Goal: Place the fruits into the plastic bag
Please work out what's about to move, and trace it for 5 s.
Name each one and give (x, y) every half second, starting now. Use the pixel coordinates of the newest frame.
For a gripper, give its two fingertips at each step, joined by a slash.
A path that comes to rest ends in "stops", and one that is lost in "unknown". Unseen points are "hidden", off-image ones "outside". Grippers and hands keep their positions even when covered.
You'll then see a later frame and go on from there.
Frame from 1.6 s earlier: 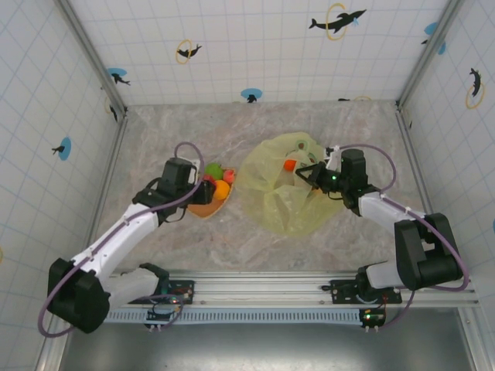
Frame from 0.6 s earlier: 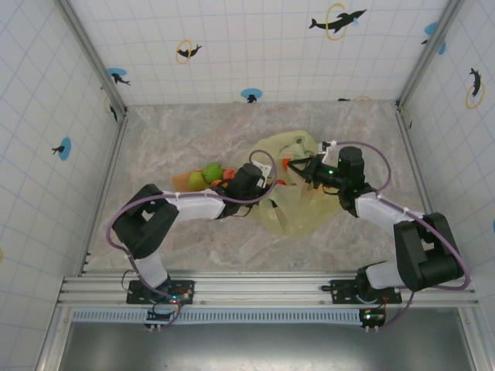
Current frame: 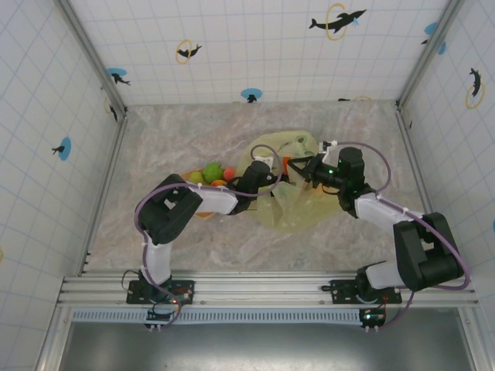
robot's left gripper: (280, 182)/(295, 181) (277, 178)/(295, 178) (265, 188)/(282, 193) (242, 184)/(259, 190) (200, 175)/(222, 176) (187, 177)/(208, 174) (217, 166)/(234, 170) (223, 169)/(237, 173) (224, 173)/(237, 177) stops
robot's right gripper: (288, 161)/(288, 161) (295, 163)/(295, 163) (299, 168)/(299, 168) (299, 170)/(299, 170) (299, 173)/(299, 173) (301, 172)/(301, 172) (306, 172)/(306, 172) stops

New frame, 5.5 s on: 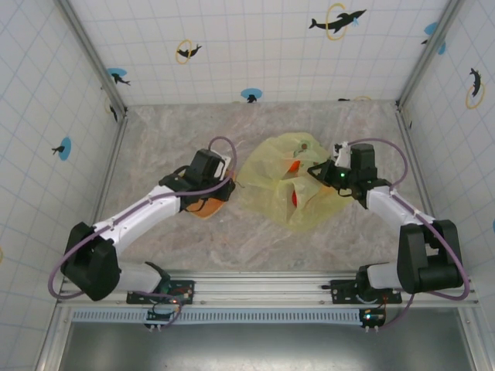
pink peach: (230, 179) hidden hidden hidden (288, 187) (287, 184) (286, 182) stops
robot's left gripper: (225, 184)/(234, 186) (263, 192)/(272, 196) (279, 181)/(288, 183) (281, 177)/(293, 179) (276, 175)/(291, 178) (258, 185)/(273, 191) (229, 178)/(245, 182) (199, 178)/(221, 175) (204, 191)/(226, 185) (207, 194)/(228, 187) (210, 193)/(228, 187)

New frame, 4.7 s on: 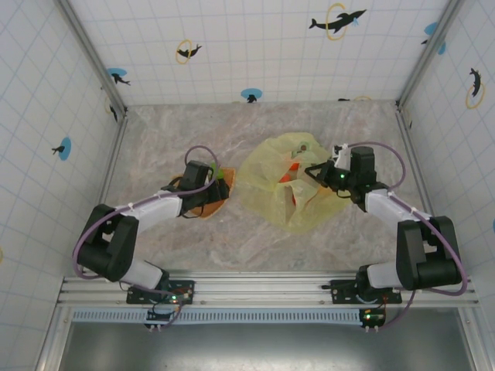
red apple: (300, 198) (300, 198) (300, 198) (300, 198) (301, 198) (307, 197) (309, 196) (310, 196) stops
yellow-orange citrus fruit: (218, 190) (218, 190) (218, 188) (238, 187) hidden (290, 181) (293, 180) (288, 203) (294, 217) (293, 214) (293, 211)
robot's left gripper: (208, 194)/(228, 188) (211, 192)/(228, 187) (212, 190)/(226, 186) (228, 186)/(242, 185) (267, 193)/(280, 197) (284, 181)/(298, 183) (286, 180)/(300, 182) (285, 201)/(299, 205) (289, 206)/(304, 213) (281, 195)/(299, 204) (262, 184)/(281, 192)

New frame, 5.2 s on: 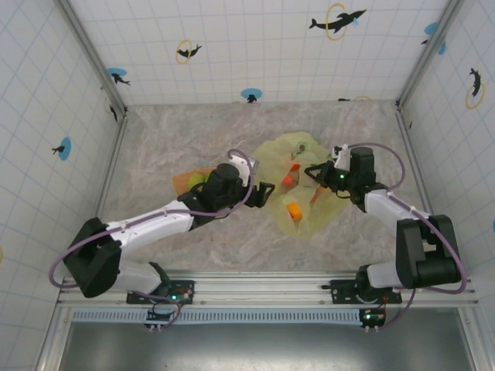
yellow-green pear: (196, 183) hidden (198, 184) (198, 184) (199, 185) (198, 183) (198, 176) (204, 167) (241, 173) (277, 179) (291, 183)
robot's left gripper: (253, 179)/(273, 187) (197, 175)/(220, 172) (173, 184)/(195, 173) (182, 187)/(201, 176) (186, 187)/(205, 177) (190, 186)/(204, 178) (182, 174)/(196, 166) (205, 170)/(218, 165) (248, 188)/(262, 189) (279, 186)/(292, 189) (288, 177)/(302, 180)

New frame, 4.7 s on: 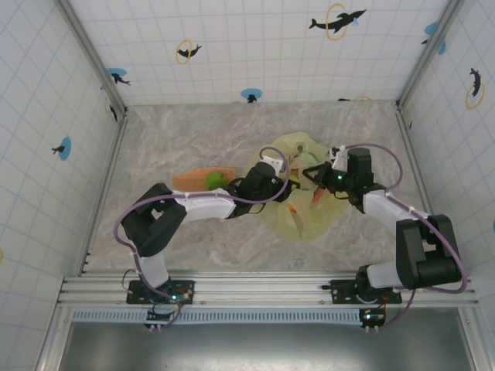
robot's left gripper: (285, 183)/(299, 186) (283, 176)/(299, 179) (276, 176)/(295, 181) (260, 180)/(278, 188) (231, 174)/(251, 179) (205, 172)/(226, 172) (194, 181)/(218, 177) (198, 182)/(222, 179) (205, 183)/(225, 180) (206, 181)/(223, 178) (201, 171)/(218, 167)

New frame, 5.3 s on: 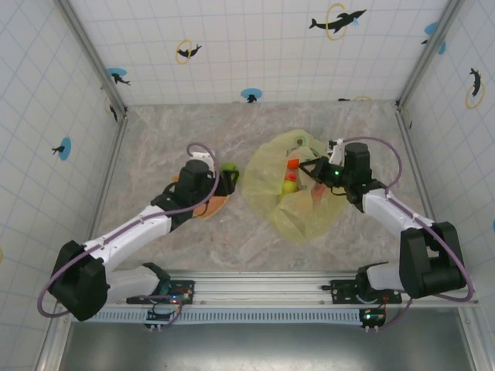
bumpy green fruit: (229, 172) (273, 194) (282, 187) (291, 180) (301, 177) (303, 177) stops
robot's left gripper: (221, 173)/(237, 173) (266, 193)/(280, 199) (280, 187)/(295, 192) (287, 178)/(302, 183) (293, 174)/(310, 178) (290, 172)/(308, 178) (265, 181)/(283, 192) (257, 177)/(269, 194) (265, 178)/(271, 196) (273, 181)/(275, 198) (275, 182)/(275, 183)

